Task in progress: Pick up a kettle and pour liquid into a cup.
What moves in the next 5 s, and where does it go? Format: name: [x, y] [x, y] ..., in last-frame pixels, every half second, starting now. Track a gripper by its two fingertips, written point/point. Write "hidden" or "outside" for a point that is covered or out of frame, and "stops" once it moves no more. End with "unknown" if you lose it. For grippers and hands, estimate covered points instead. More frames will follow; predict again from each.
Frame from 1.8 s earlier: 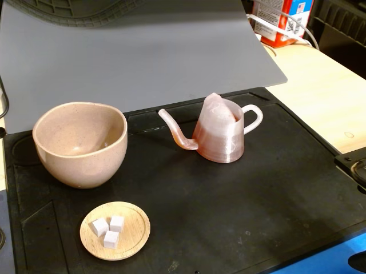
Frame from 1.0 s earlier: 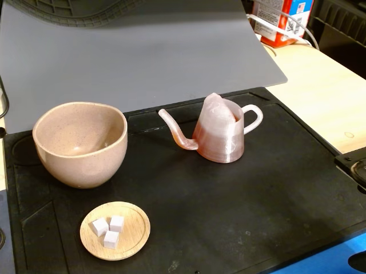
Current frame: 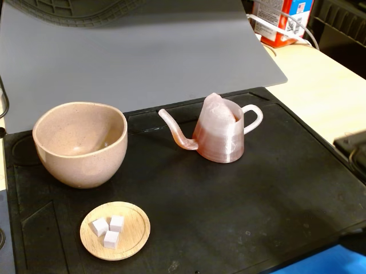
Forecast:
translucent pink kettle: [216, 130] [216, 130] [216, 130] [216, 130] [216, 130] [216, 130] [216, 129] [215, 127] [209, 105] [200, 78] [194, 61]
gripper: outside [314, 153]/[314, 153] [285, 122]/[267, 127] [275, 113]/[258, 122] [259, 112]/[242, 121] [255, 105]/[238, 114] [253, 104]/[237, 113] [253, 102]/[238, 110] [256, 102]/[254, 103] [257, 55]/[255, 56] [243, 40]/[241, 41]

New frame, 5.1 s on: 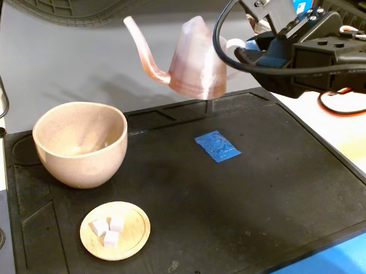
translucent pink kettle: [194, 61] [189, 89] [188, 96] [188, 91] [187, 86] [184, 86] [181, 86] [186, 89] [215, 106] [214, 123] [208, 123]
gripper: [243, 39]/[241, 40] [226, 61]/[225, 63] [225, 54]/[223, 55] [208, 33]/[207, 36] [208, 26]/[207, 29] [208, 26]/[207, 29] [201, 23]/[200, 25] [212, 45]/[211, 47] [247, 73]/[246, 75] [253, 103]/[252, 104] [245, 96]/[243, 98]

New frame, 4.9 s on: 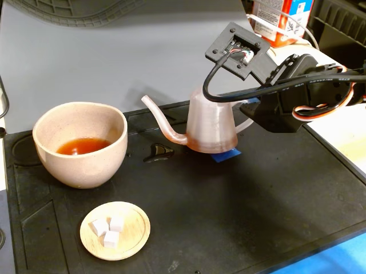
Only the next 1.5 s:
translucent pink kettle: [208, 122] [210, 131] stops
gripper: [246, 96]/[244, 97] [243, 115]/[233, 126] [282, 115]/[282, 115] [324, 147]/[324, 147]

